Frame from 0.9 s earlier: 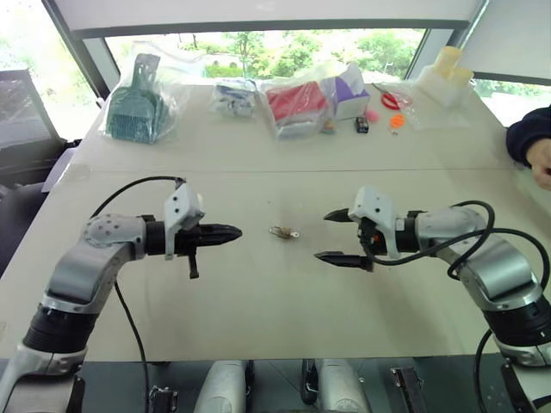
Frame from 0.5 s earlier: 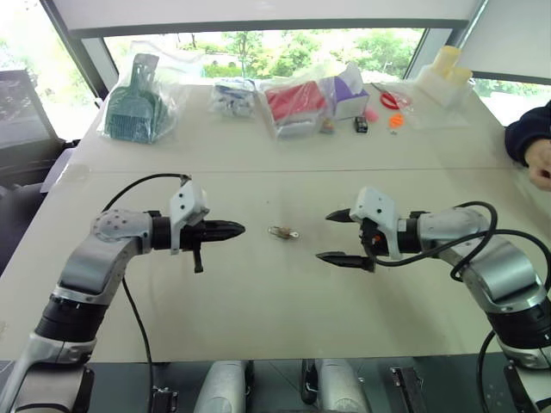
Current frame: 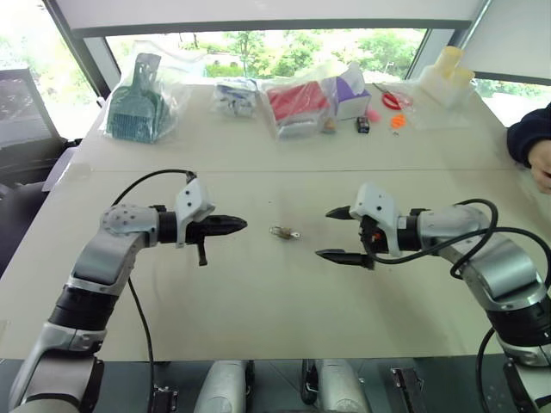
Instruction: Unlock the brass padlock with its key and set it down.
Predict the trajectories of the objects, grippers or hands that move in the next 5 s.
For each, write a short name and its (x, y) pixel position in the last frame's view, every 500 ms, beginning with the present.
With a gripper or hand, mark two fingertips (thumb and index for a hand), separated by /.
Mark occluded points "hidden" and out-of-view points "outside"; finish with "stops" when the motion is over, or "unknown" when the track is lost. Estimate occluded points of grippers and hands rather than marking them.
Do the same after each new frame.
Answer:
brass padlock: (281, 232) (281, 232) (281, 232) (279, 230) (272, 221) (265, 215) (263, 209) (264, 210) (262, 209) stops
small silver key: (294, 234) (294, 234) (294, 234) (292, 232) (285, 221) (279, 214) (279, 208) (280, 211) (278, 209) (277, 208) hidden
left gripper: (247, 223)/(247, 225) (263, 213)/(268, 245) (285, 218)/(285, 252) (286, 218)/(285, 248) (276, 214)/(276, 229) (269, 209)/(269, 222) (268, 203)/(269, 216) (270, 203)/(270, 217) (269, 203)/(268, 216) (267, 201)/(267, 216) (262, 197)/(264, 213)
right gripper: (325, 215)/(315, 252) (325, 208)/(313, 245) (329, 215)/(315, 252) (333, 213)/(318, 252) (320, 205)/(306, 245) (290, 183)/(281, 227) (277, 198)/(276, 211) (276, 208)/(276, 212) (272, 205)/(272, 213) (266, 199)/(268, 215) (262, 200)/(265, 211)
human hand: (549, 163)/(548, 176) (548, 150)/(549, 174) (548, 148)/(549, 173) (549, 150)/(549, 174) (549, 150)/(549, 173) (548, 150)/(549, 173) (547, 151)/(549, 173) (546, 151)/(549, 173) (547, 149)/(549, 173) (547, 146)/(549, 173) (548, 143)/(549, 172)

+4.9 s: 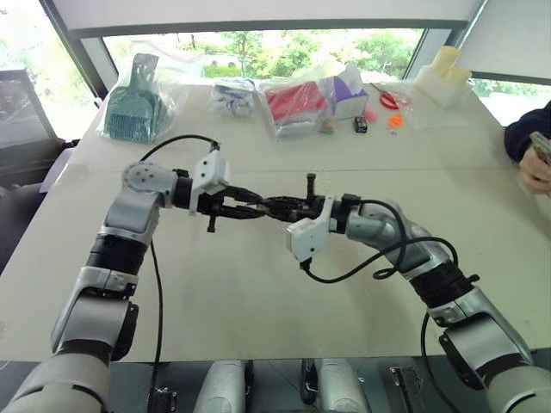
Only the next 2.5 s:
brass padlock: (260, 206) (259, 206) (258, 206) (258, 207) (258, 206) (273, 222)
left gripper: (263, 200)/(265, 213) (257, 187)/(259, 212) (252, 184)/(254, 208) (255, 207)/(255, 210) (253, 209)/(253, 212) (243, 226)/(243, 228)
right gripper: (263, 200)/(265, 212) (261, 200)/(264, 210) (261, 200)/(263, 210) (261, 202)/(263, 211) (260, 201)/(263, 210) (273, 214)/(277, 227)

